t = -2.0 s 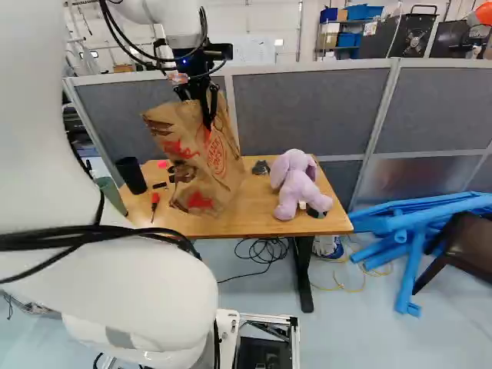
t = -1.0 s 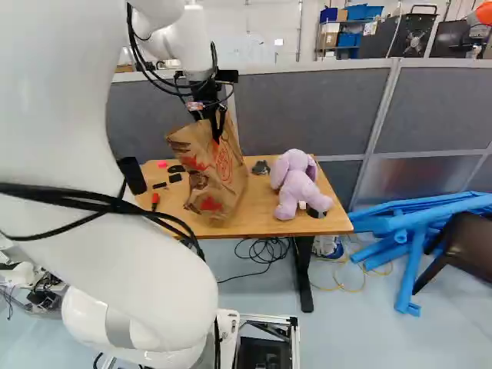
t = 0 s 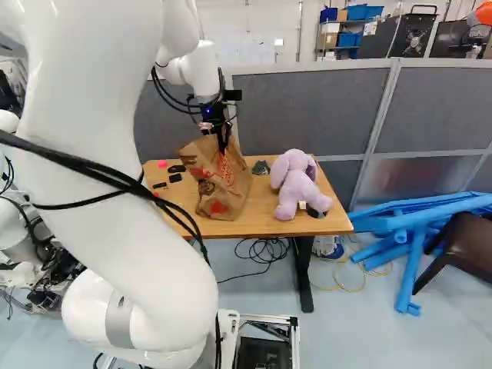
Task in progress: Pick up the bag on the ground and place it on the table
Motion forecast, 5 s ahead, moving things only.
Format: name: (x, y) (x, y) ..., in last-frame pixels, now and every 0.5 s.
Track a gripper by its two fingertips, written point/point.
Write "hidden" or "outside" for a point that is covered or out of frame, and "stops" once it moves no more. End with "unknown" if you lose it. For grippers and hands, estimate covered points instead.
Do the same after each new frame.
brown paper bag: (218, 176) (218, 177) (217, 175) (216, 172) (215, 170) (215, 170) (215, 170) (215, 169) (218, 164) (223, 158) (230, 152)
black gripper with orange fingertips: (222, 155)/(225, 154) (223, 156)/(226, 155) (215, 151)/(230, 151) (207, 147)/(234, 147) (199, 142)/(238, 143) (195, 135)/(235, 134) (193, 126)/(232, 126) stops

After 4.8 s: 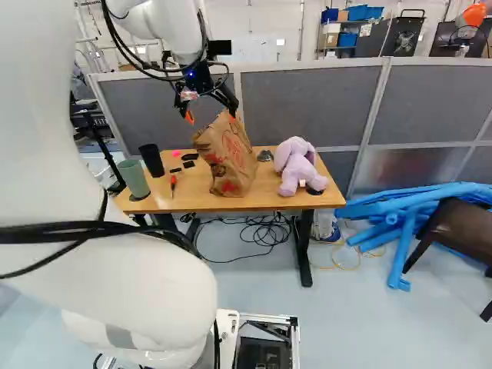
brown paper bag: (227, 155) (234, 148) (238, 144) stops
black gripper with orange fingertips: (192, 125)/(233, 123) (192, 125)/(234, 123) (192, 125)/(234, 123) (192, 125)/(234, 123) (193, 126)/(234, 124) (196, 130)/(236, 128) (198, 134)/(238, 133) (202, 141)/(241, 141) (205, 149)/(243, 148) (206, 157)/(246, 156) (207, 164)/(247, 164)

